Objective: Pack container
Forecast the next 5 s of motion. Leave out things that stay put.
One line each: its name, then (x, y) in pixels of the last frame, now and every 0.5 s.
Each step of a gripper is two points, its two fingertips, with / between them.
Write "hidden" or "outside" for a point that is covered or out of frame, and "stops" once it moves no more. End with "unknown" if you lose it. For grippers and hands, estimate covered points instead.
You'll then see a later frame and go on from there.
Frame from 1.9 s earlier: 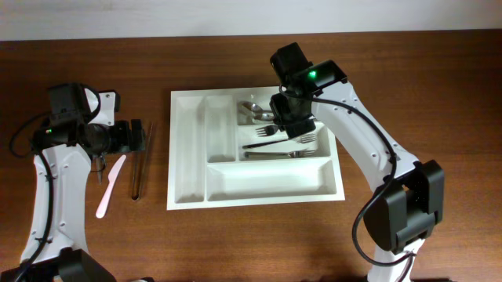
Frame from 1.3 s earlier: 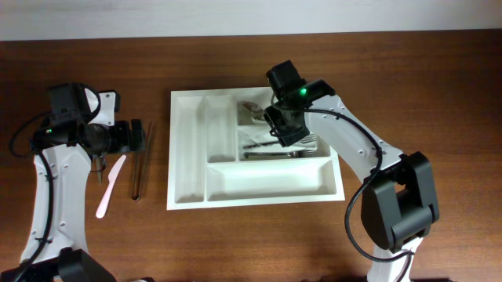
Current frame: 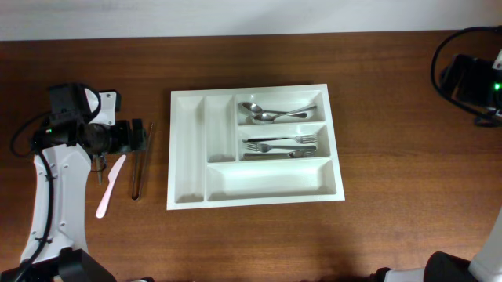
small metal teaspoon: hidden hidden hidden (81, 162) (81, 162) (81, 162) (80, 160) (79, 139) (123, 102) (199, 100) (217, 122)
robot's left gripper: (108, 138)/(146, 133) (122, 161)/(158, 154) (89, 167)/(131, 160) (54, 165)/(95, 153) (56, 147)/(89, 148) (72, 159)/(96, 160) (80, 162)/(85, 162) (67, 148)/(69, 148) (134, 90)/(137, 90) (220, 99)/(222, 100) (209, 117)/(229, 118)

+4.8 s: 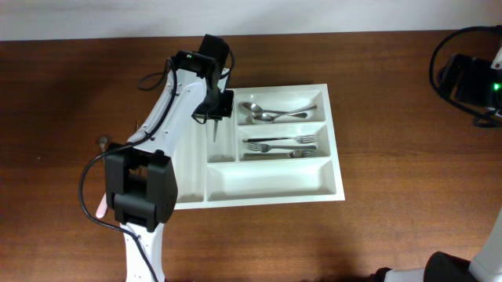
small metal teaspoon: (217, 119) (219, 127) (220, 132) stops
robot's left gripper: (218, 115)/(221, 116) (203, 123)/(215, 124) (107, 124)/(141, 119) (87, 157)/(115, 146) (99, 159)/(120, 151) (108, 155)/(112, 153) (105, 130)/(105, 130) (92, 115)/(111, 111) (108, 144)/(127, 145) (107, 143)/(123, 144) (106, 152)/(116, 152)

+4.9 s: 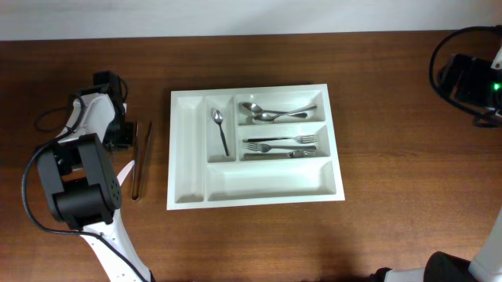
robot's left gripper: (106, 150)/(118, 150) (101, 153)/(110, 153) (96, 150)/(109, 149) (97, 148)/(110, 145) (98, 144)/(111, 141) (96, 148)/(108, 145) (98, 148)/(102, 147) (94, 161)/(94, 161) (115, 72)/(115, 72) (206, 89)/(206, 89) (225, 117)/(226, 116)

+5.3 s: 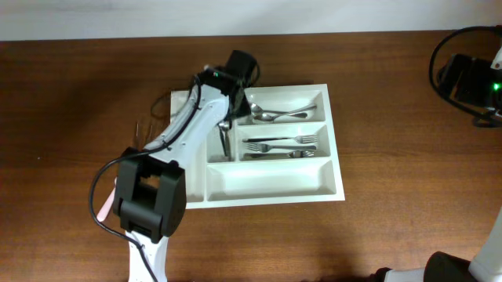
metal tongs: (140, 161) (140, 161) (140, 161) (140, 161) (140, 161) (136, 160) (131, 151) (165, 130) (182, 140) (193, 147) (193, 147)
robot's left gripper: (217, 112)/(239, 105) (120, 78)/(167, 90) (87, 125)/(122, 133) (129, 151)/(155, 156) (132, 153)/(151, 155) (141, 155)/(142, 155) (132, 144)/(135, 144) (167, 114)/(170, 114) (192, 130)/(195, 130) (161, 125)/(200, 130) (100, 133)/(141, 135)

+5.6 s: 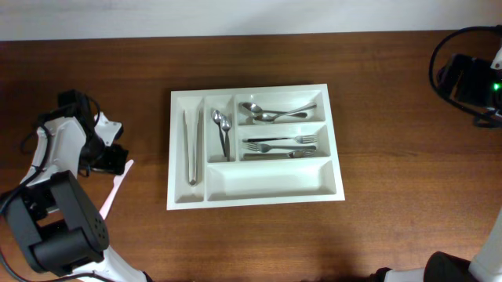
pale pink plastic knife: (115, 190) (115, 190) (115, 190) (111, 187) (110, 183) (107, 177) (140, 148) hidden hidden hidden (252, 183)
robot's left gripper: (96, 169)/(124, 172) (102, 184)/(125, 186) (105, 185)/(122, 187) (109, 185)/(112, 185) (114, 181)/(116, 181) (110, 175)/(110, 175) (130, 136)/(130, 136) (217, 135)/(218, 135) (253, 174)/(253, 174) (251, 142)/(254, 179) (141, 91)/(187, 110)

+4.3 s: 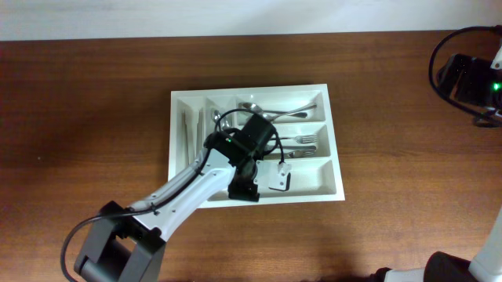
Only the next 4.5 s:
robot's left gripper: (257, 160)/(253, 193) (219, 97)/(245, 131) (68, 126)/(121, 121) (59, 133)/(111, 123) stops
robot's right gripper: (439, 75)/(488, 87) (439, 75)/(488, 87) (439, 75)/(488, 87) (439, 75)/(488, 87) (443, 75)/(494, 88) (435, 85)/(500, 85) (354, 178)/(396, 172) (343, 190)/(382, 182) (341, 192)/(378, 184) (341, 192)/(378, 184)

